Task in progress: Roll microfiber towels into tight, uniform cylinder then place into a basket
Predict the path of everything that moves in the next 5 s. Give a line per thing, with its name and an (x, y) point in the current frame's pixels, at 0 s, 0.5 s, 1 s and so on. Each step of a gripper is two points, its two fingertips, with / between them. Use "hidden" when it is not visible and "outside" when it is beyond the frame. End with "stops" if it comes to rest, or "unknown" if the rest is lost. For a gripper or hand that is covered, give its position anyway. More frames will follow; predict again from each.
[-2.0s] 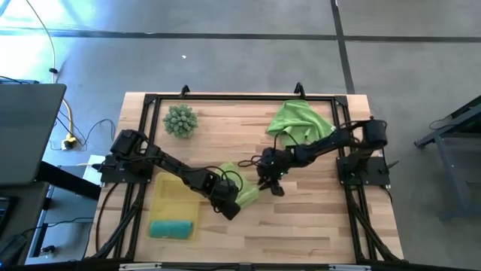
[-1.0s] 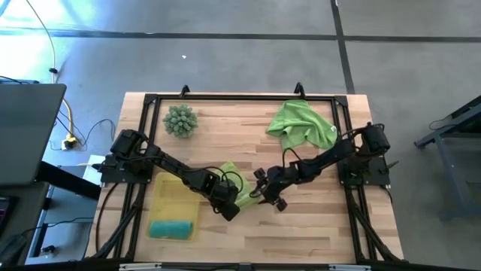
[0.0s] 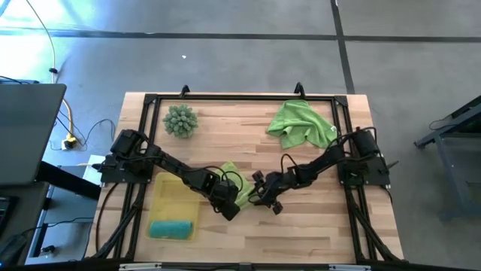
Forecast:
light green microfiber towel: (236, 185) (235, 187) (236, 185) (240, 172) (239, 171) (239, 170) (239, 172) (240, 175) (242, 179) stops
robot's left gripper: (226, 210)/(226, 211) (228, 214)/(228, 215) (227, 200)/(228, 204) (219, 179)/(220, 182) (218, 177)/(218, 182) (228, 185)/(228, 193) (231, 184)/(231, 192) (227, 190)/(227, 190) (225, 199)/(225, 199) stops
robot's right gripper: (253, 205)/(248, 196) (249, 200)/(246, 195) (247, 196)/(247, 194) (245, 187)/(245, 187) (250, 186)/(250, 186) (250, 186)/(250, 186) (249, 185)/(250, 185) (251, 189)/(251, 189) (264, 196)/(262, 191) (262, 197)/(258, 192) (257, 201)/(253, 194)

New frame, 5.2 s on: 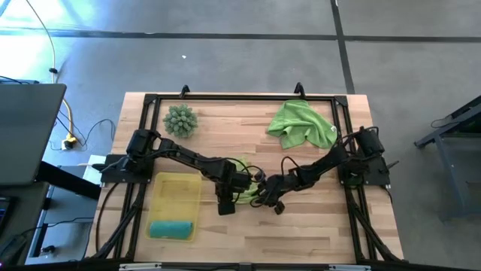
robot's left gripper: (226, 203)/(226, 203) (223, 205)/(223, 207) (222, 206)/(223, 210) (226, 191)/(228, 201) (223, 188)/(225, 195) (223, 200)/(223, 200) (228, 206)/(228, 206) (226, 208)/(226, 208) stops
robot's right gripper: (255, 201)/(251, 196) (254, 198)/(254, 197) (251, 192)/(251, 192) (247, 192)/(247, 191) (248, 192)/(248, 192) (252, 191)/(252, 189) (274, 183)/(273, 179) (268, 192)/(265, 187) (260, 205)/(256, 201) (257, 205)/(251, 198) (255, 205)/(250, 198)

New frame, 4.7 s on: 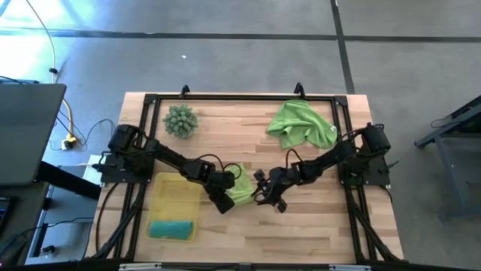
robot's left gripper: (225, 208)/(225, 208) (225, 209)/(225, 209) (225, 211)/(225, 212) (222, 207)/(224, 210) (222, 193)/(223, 198) (226, 190)/(227, 199) (227, 195)/(228, 205) (231, 199)/(231, 209) (226, 196)/(227, 206) (224, 191)/(226, 200) (226, 196)/(227, 201)
robot's right gripper: (257, 205)/(251, 197) (253, 202)/(248, 195) (249, 197)/(245, 190) (249, 193)/(249, 193) (251, 192)/(251, 192) (250, 192)/(250, 192) (250, 191)/(250, 191) (250, 191)/(250, 191) (250, 191)/(250, 191) (250, 191)/(250, 191) (262, 195)/(259, 190)

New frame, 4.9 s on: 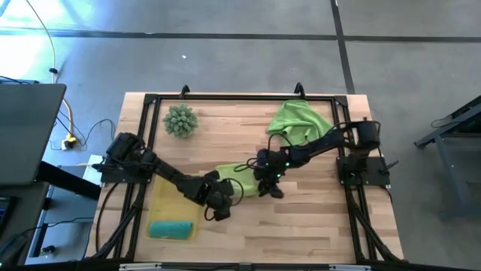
light green microfiber towel: (237, 181) (240, 181) (240, 181) (240, 182) (240, 183) (241, 182) (243, 180) (245, 178) (246, 177) (245, 177) (242, 179)
robot's left gripper: (225, 195)/(226, 201) (229, 199)/(230, 201) (231, 200)/(232, 203) (230, 200)/(231, 202) (227, 202)/(228, 208) (234, 194)/(234, 201) (234, 187)/(234, 194) (234, 189)/(235, 195) (234, 188)/(236, 194) (235, 190)/(237, 195) (226, 185)/(228, 191)
robot's right gripper: (259, 196)/(257, 192) (259, 197)/(255, 191) (254, 194)/(251, 187) (253, 194)/(250, 188) (254, 192)/(253, 191) (255, 188)/(255, 188) (255, 188)/(255, 187) (267, 189)/(265, 185) (260, 186)/(259, 181) (257, 185)/(254, 176) (255, 184)/(254, 180)

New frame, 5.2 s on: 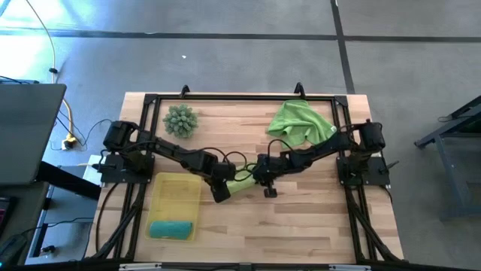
light green microfiber towel: (240, 181) (241, 178) (247, 175) (248, 176) (250, 176) (252, 176) (252, 178) stops
robot's left gripper: (221, 183)/(223, 188) (223, 182)/(223, 188) (237, 181)/(238, 189) (237, 176)/(238, 183) (237, 181)/(237, 182) (238, 182)/(238, 182) (238, 184)/(238, 185) stops
robot's right gripper: (255, 184)/(255, 182) (258, 181)/(258, 180) (261, 182)/(261, 181) (261, 181)/(261, 180) (262, 177)/(262, 176) (267, 172)/(267, 171) (264, 182)/(264, 181) (262, 185)/(261, 176) (264, 201)/(263, 194) (266, 194)/(265, 187) (261, 191)/(260, 181)

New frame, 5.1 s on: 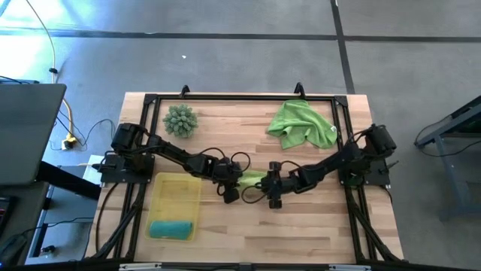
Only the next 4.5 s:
light green microfiber towel: (252, 181) (253, 185) (253, 185) (254, 186) (256, 188) (261, 191) (261, 193) stops
robot's left gripper: (238, 186)/(238, 187) (239, 192)/(239, 193) (242, 190)/(241, 197) (241, 189)/(240, 195) (242, 190)/(241, 196) (245, 200)/(246, 205) (246, 199)/(247, 204) (246, 199)/(247, 203) (248, 201)/(249, 206) (249, 209)/(249, 213)
robot's right gripper: (261, 191)/(261, 182) (264, 191)/(264, 190) (266, 194)/(266, 194) (266, 194)/(266, 193) (269, 198)/(270, 193) (273, 201)/(271, 194) (279, 199)/(278, 193) (267, 204)/(266, 197) (273, 202)/(272, 193) (272, 197)/(272, 194)

